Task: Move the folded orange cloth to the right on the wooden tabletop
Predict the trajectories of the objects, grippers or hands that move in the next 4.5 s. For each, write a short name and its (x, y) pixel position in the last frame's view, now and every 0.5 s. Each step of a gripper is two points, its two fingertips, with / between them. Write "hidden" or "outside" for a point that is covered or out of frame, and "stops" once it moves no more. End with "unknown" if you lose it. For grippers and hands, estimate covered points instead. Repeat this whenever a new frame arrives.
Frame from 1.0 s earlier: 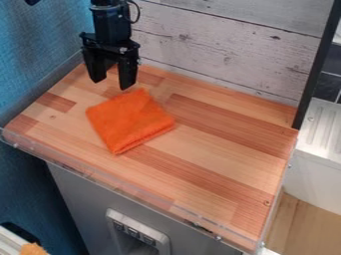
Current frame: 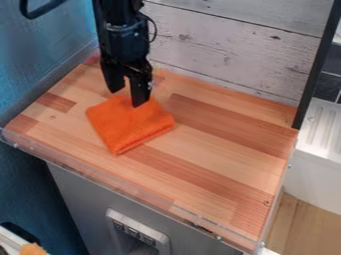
folded orange cloth: (130, 120) (130, 120) (130, 120) (130, 120) (133, 121) (157, 119) (174, 117) (180, 117) stops
black robot gripper: (117, 90)/(140, 105) (127, 98)/(135, 104) (133, 111)/(137, 113) (134, 121)/(138, 123) (137, 120)/(142, 122) (162, 119)/(167, 120) (177, 117)/(183, 118) (181, 112)/(188, 114) (171, 89)/(190, 93) (161, 66)/(192, 73)

